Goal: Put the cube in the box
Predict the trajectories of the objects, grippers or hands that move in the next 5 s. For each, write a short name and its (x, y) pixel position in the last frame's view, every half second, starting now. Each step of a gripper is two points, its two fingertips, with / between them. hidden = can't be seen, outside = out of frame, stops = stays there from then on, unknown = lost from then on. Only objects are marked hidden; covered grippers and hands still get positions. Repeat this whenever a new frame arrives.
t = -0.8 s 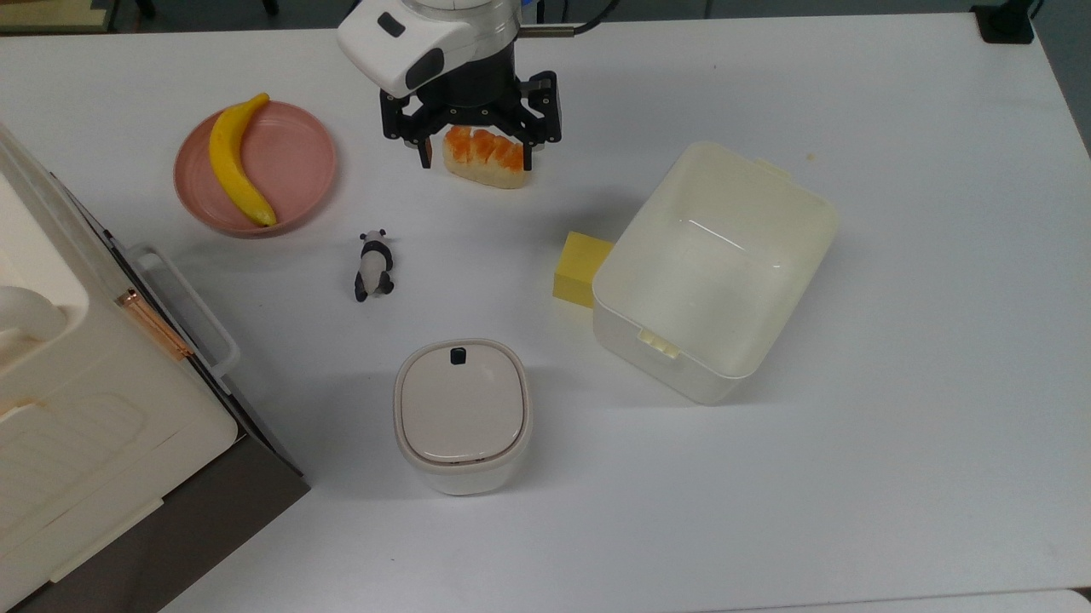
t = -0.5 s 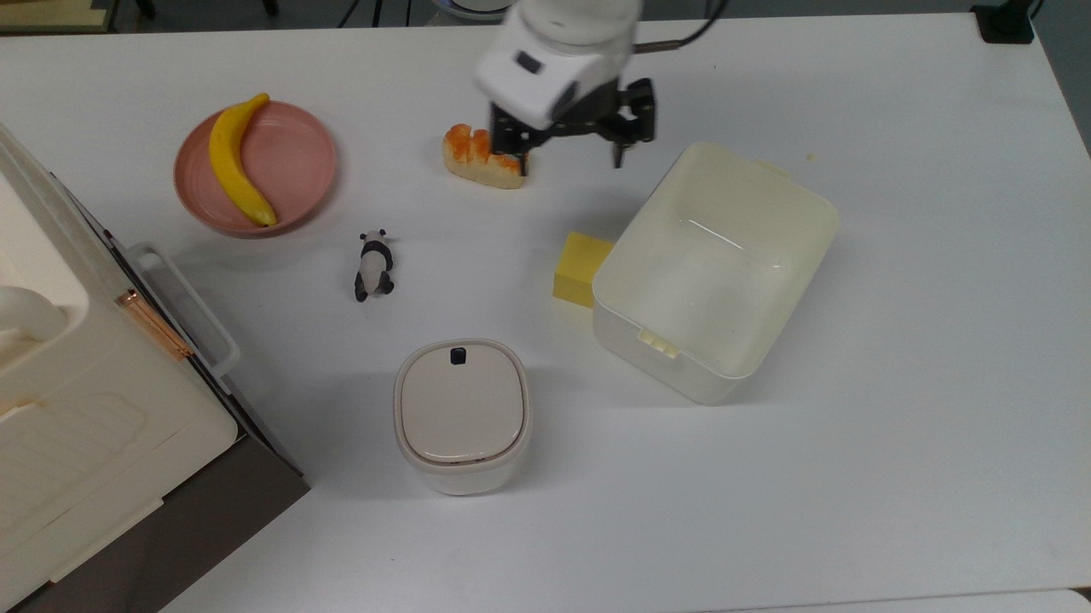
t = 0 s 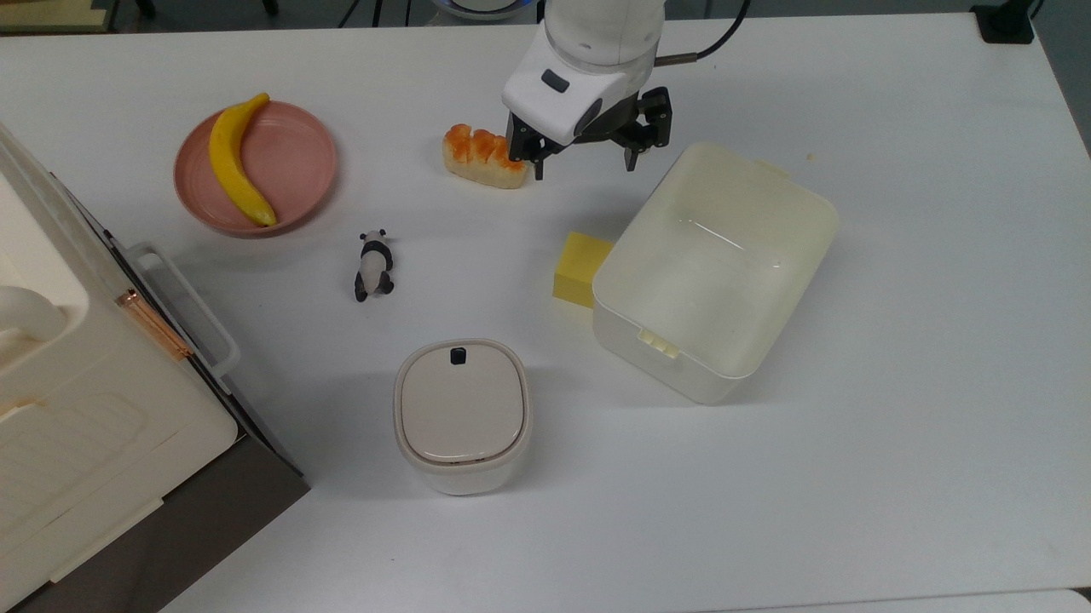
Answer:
yellow cube: (585, 271) (585, 271) (585, 271) (585, 271) (585, 271) (585, 271) (585, 271) (585, 271) (586, 270) (567, 253) (519, 194)
gripper: (541, 173)/(624, 165) (542, 174)/(625, 166) (554, 175)/(635, 166) (547, 181)/(625, 159) (573, 190)/(632, 146) (587, 203)/(639, 157) (503, 256)/(547, 203) (529, 284)/(563, 230) (556, 291)/(584, 235) (558, 282)/(574, 248) (480, 209)/(501, 167)

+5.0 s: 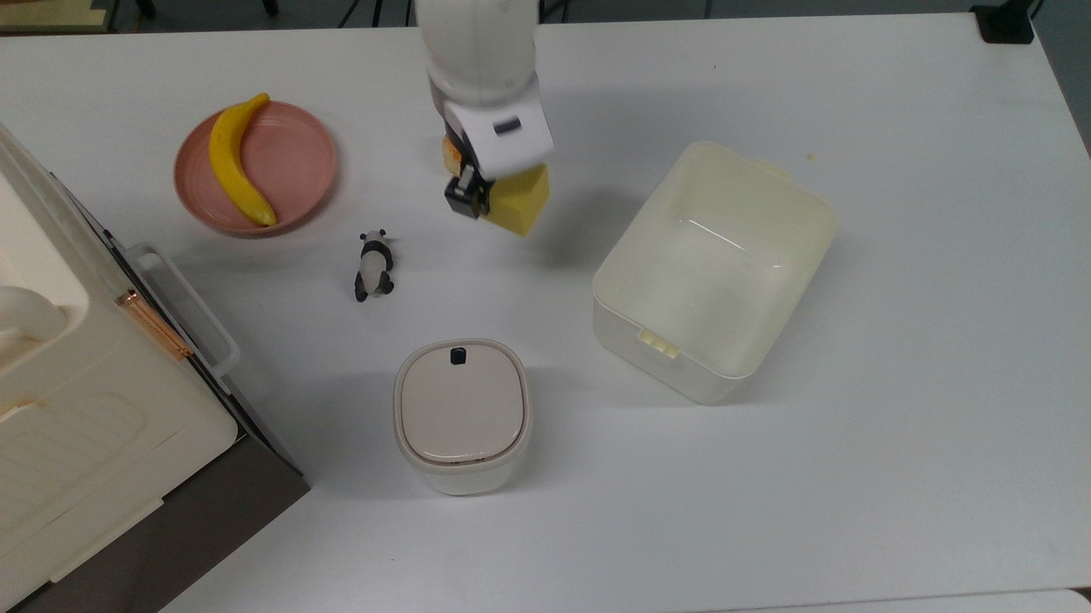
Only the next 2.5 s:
yellow cube: (513, 196) (598, 178) (675, 252) (733, 306) stops
gripper: (481, 214)/(501, 172) (563, 190)/(590, 146) (659, 231)/(698, 173) (635, 223)/(691, 173) (499, 189)/(586, 180) (452, 181)/(540, 190)

